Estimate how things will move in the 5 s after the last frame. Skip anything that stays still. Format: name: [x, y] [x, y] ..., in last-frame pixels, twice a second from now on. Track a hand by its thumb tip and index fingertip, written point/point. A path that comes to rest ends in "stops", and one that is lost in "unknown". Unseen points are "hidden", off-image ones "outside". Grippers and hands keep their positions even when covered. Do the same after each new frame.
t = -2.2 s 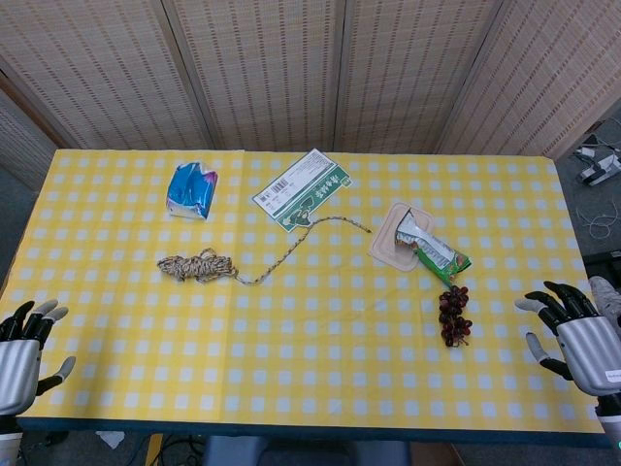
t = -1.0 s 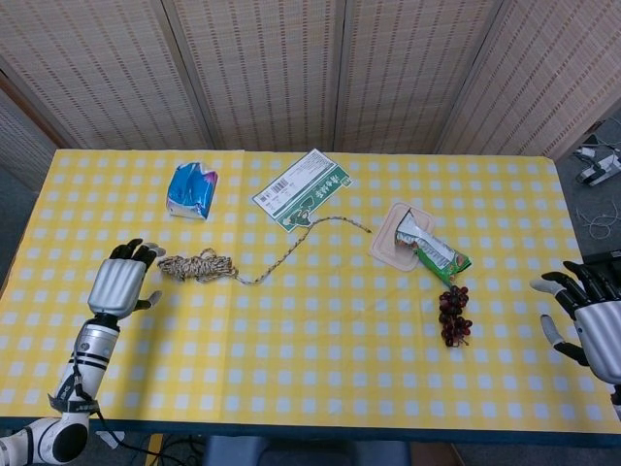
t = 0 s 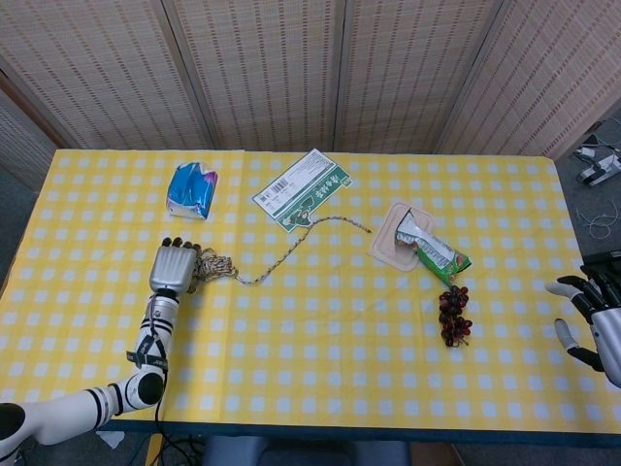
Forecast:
coiled speckled rope: [219, 264] [219, 263] [220, 260] [217, 255] [213, 252] [210, 258] [206, 264] [204, 270] [209, 275] [207, 277] [204, 279]
left hand: [198, 282]/[200, 249] [201, 282]/[200, 249] [206, 276]/[202, 248] [208, 267]/[196, 242] [203, 267]/[189, 238] [197, 277]/[183, 246] [194, 283]/[180, 252] [192, 289]/[178, 258] [201, 296]/[185, 264] [200, 298]/[184, 266] [196, 299]/[180, 267]
right hand: [558, 319]/[545, 285] [562, 320]/[550, 286] [562, 320]/[551, 286] [546, 316]/[533, 283] [495, 305]/[477, 276] [417, 279]/[397, 257] [361, 265]/[345, 247] [312, 254]/[300, 240] [305, 251]/[294, 237] [299, 252]/[289, 239] [296, 251]/[288, 240]

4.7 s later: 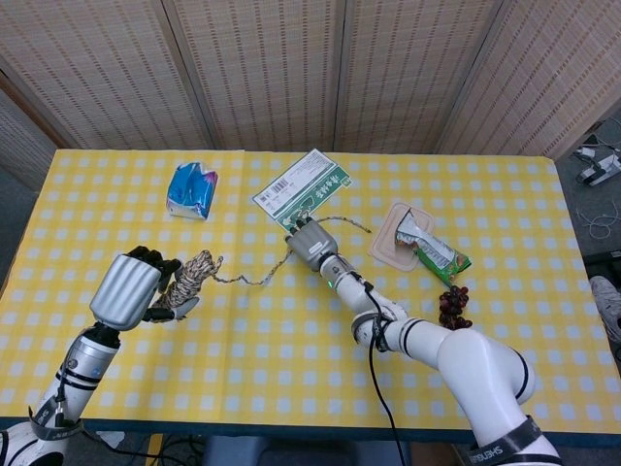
coiled speckled rope: [206, 278] [203, 280] [207, 282] [209, 284] [207, 283] [200, 282] [198, 282] [198, 282] [196, 282] [191, 279] [178, 253]
left hand: [198, 298]/[182, 266] [195, 300]/[179, 268] [198, 302]/[182, 271] [201, 303]/[185, 272] [199, 304]/[182, 272] [192, 302]/[175, 270] [190, 303]/[173, 270] [190, 303]/[173, 270] [188, 303]/[171, 271] [184, 297]/[166, 266] [171, 263]/[149, 234]
right hand: [296, 252]/[287, 241] [296, 250]/[288, 239] [304, 254]/[298, 244] [313, 251]/[306, 238] [310, 253]/[301, 239] [309, 253]/[300, 238] [309, 252]/[301, 236] [309, 252]/[301, 236] [308, 251]/[299, 235] [306, 252]/[298, 236] [306, 244]/[298, 230]

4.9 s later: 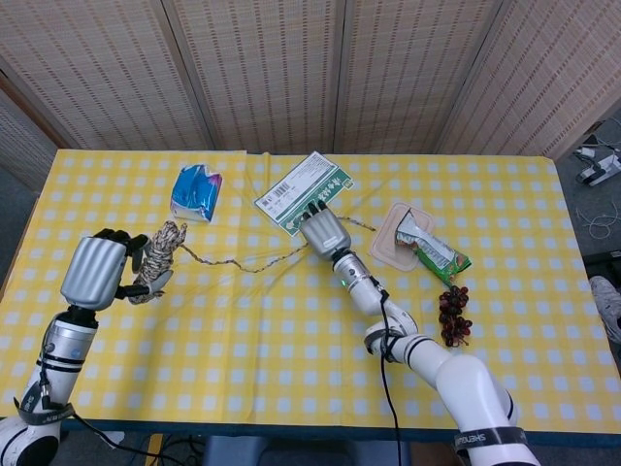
coiled speckled rope: [180, 258] [174, 232] [200, 240] [234, 246] [256, 244] [241, 230] [213, 211] [194, 203] [185, 204] [189, 216] [204, 237]
left hand: [172, 271]/[150, 241] [168, 233]/[143, 207] [203, 244]/[182, 216] [241, 260]/[224, 225] [264, 262]/[246, 225] [249, 247]/[227, 210] [217, 227]/[193, 191] [195, 215]/[171, 182] [182, 216]/[163, 183] [188, 227]/[173, 194] [210, 247]/[199, 215]
right hand: [309, 243]/[301, 228] [298, 251]/[288, 237] [273, 234]/[261, 220] [250, 212]/[237, 197] [255, 190]/[244, 174] [276, 193]/[266, 177] [291, 213]/[281, 199] [290, 242]/[281, 231] [282, 267]/[274, 257] [257, 274]/[247, 264] [226, 256]/[214, 245]

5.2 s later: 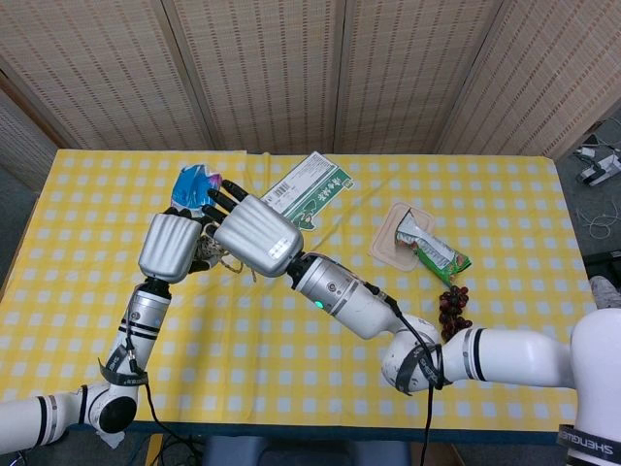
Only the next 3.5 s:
coiled speckled rope: [213, 247] [243, 253] [231, 239] [217, 227] [202, 228] [188, 230] [176, 232] [170, 232]
left hand: [219, 255]/[208, 223] [242, 266]/[227, 235] [225, 259]/[215, 221] [215, 245]/[200, 208] [202, 242]/[187, 208] [188, 242]/[173, 210] [175, 241]/[159, 211] [168, 241]/[152, 211]
right hand: [221, 245]/[209, 231] [239, 215]/[226, 199] [263, 210]/[250, 193] [269, 232]/[256, 213] [298, 250]/[265, 209] [367, 268]/[336, 214] [460, 301]/[445, 245] [506, 331]/[499, 274]

